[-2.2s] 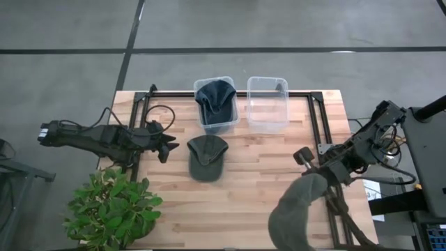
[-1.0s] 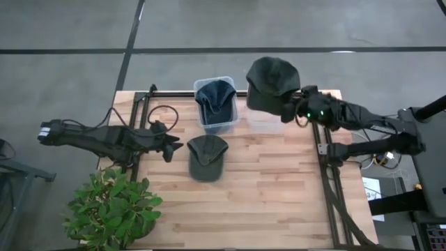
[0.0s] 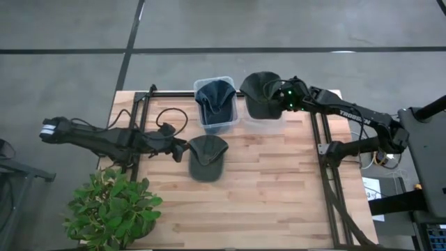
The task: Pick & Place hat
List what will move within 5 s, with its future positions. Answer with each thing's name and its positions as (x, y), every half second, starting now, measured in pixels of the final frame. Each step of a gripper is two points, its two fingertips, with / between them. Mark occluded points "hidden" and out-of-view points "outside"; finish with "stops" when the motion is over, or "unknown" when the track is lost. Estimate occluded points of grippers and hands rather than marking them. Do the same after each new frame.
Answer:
dark green baseball cap: (263, 95) (264, 99) (265, 99) (265, 101) (264, 101) (263, 105) stops
robot's left gripper: (187, 142)/(191, 145) (188, 142)/(192, 146) (188, 142)/(192, 146) (188, 143)/(192, 148) (189, 144)/(192, 148) (189, 145)/(192, 150) (189, 145)/(192, 150) (190, 150)/(194, 154) (186, 152)/(192, 154) (183, 155)/(190, 158) (188, 157)/(195, 159)
robot's right gripper: (276, 102)/(277, 102) (278, 101)/(279, 101) (278, 99)/(279, 100) (279, 101)/(280, 101) (274, 102)/(277, 103) (275, 105)/(280, 107) (278, 100)/(283, 100) (284, 109)/(288, 107) (294, 116)/(296, 113) (302, 120)/(302, 116) (302, 121)/(302, 118)

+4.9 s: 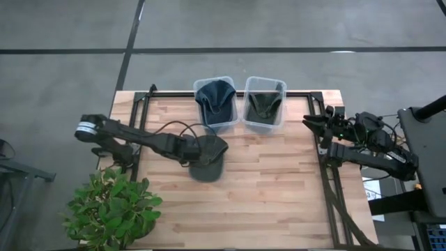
dark green baseball cap: (207, 158) (207, 159) (209, 161) (222, 152) (232, 127) (237, 101) (256, 87) (262, 78) (257, 74) (257, 74) (261, 78)
robot's left gripper: (189, 157)/(196, 159) (194, 159)/(201, 161) (197, 162)/(198, 162) (205, 151)/(205, 151) (218, 129)/(218, 129) (220, 102)/(220, 102) (240, 95)/(240, 95) (242, 83)/(242, 83) (239, 82)/(239, 82) (235, 82)/(235, 82) (239, 86)/(240, 86)
robot's right gripper: (302, 121)/(302, 118) (302, 122)/(302, 118) (302, 122)/(302, 118) (302, 122)/(302, 118) (302, 122)/(302, 118) (302, 121)/(302, 118) (288, 117)/(289, 110) (276, 111)/(279, 100) (264, 107)/(268, 96) (268, 100)/(274, 89) (265, 94)/(270, 87)

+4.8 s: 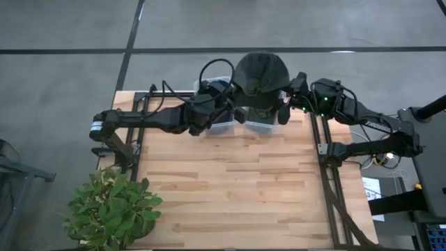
dark green baseball cap: (261, 79) (261, 76) (270, 68) (282, 108) (280, 100) (257, 84) (262, 92) (265, 97) (264, 102) stops
robot's left gripper: (239, 86)/(239, 86) (240, 86)/(240, 86) (234, 83)/(238, 86) (222, 91)/(225, 95) (214, 99)/(218, 102) (196, 97)/(200, 99) (197, 99)/(200, 101) stops
robot's right gripper: (266, 96)/(272, 86) (269, 90)/(269, 89) (278, 82)/(278, 82) (286, 113)/(286, 113) (288, 111)/(288, 111) (266, 93)/(267, 93) (273, 97)/(273, 97) (276, 101)/(276, 101) (275, 103)/(278, 104) (280, 106)/(283, 107) (280, 95)/(282, 95)

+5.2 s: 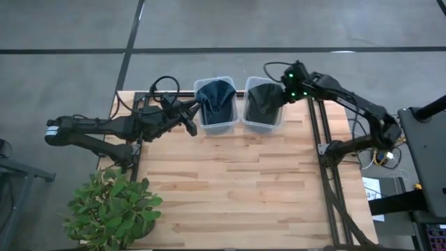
robot's left gripper: (198, 100)/(201, 103) (198, 100)/(201, 103) (198, 101)/(201, 104) (197, 103)/(200, 106) (183, 111)/(185, 114) (179, 128)/(180, 132) (173, 131)/(174, 134) stops
robot's right gripper: (276, 99)/(277, 99) (276, 100)/(276, 100) (276, 98)/(277, 98) (295, 101)/(295, 101) (321, 124)/(321, 123) (316, 135)/(316, 135) (306, 144)/(306, 143) (298, 127)/(298, 126) (286, 130)/(286, 130) stops

